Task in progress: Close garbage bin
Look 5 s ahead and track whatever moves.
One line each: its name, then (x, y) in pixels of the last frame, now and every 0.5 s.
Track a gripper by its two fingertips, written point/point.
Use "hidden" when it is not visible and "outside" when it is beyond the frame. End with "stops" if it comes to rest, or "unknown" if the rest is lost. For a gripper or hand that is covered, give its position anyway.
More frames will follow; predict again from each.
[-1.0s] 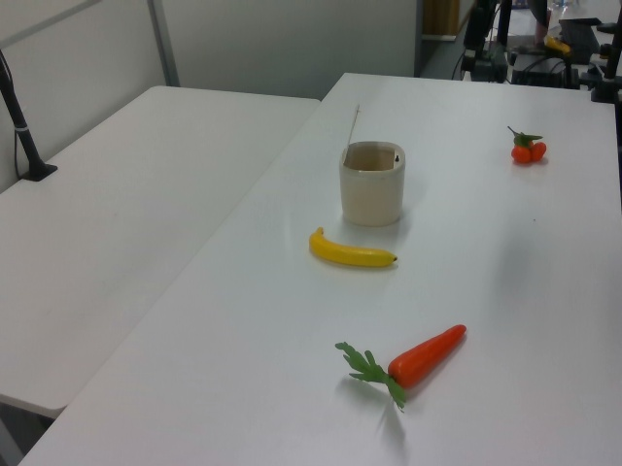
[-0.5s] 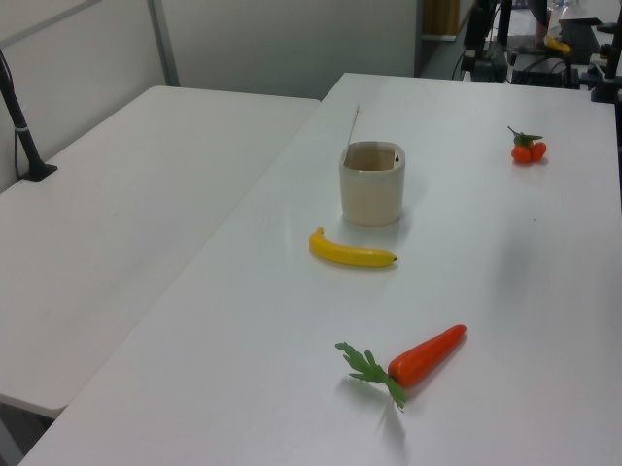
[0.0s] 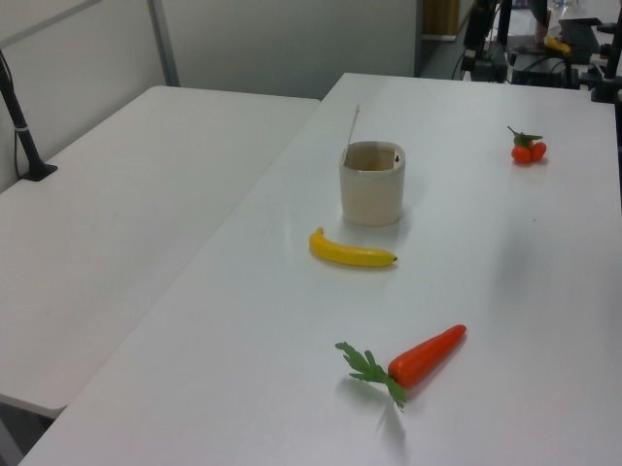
gripper: (475, 59)/(466, 70) (475, 59)/(467, 71) (472, 65)/(469, 73) (469, 70)/(468, 72) (455, 70)/(455, 70) (428, 64)/(428, 64) (394, 58)/(394, 58) (369, 68)/(369, 68) (347, 78)/(347, 78) (343, 98)/(343, 98) (349, 113)/(349, 114)

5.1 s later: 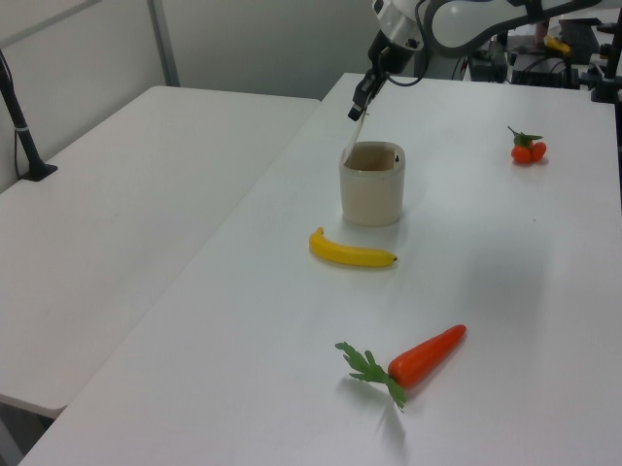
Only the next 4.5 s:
cream garbage bin lid: (355, 137) (367, 145) (371, 154) stops
gripper: (353, 118)/(353, 118) (375, 132)/(375, 132) (387, 148)/(387, 148) (391, 153)/(391, 153) (392, 154)/(392, 154) (392, 141)/(392, 142) (426, 92)/(418, 101) (474, 60)/(456, 69) (474, 65)/(463, 80) (471, 68)/(464, 86)

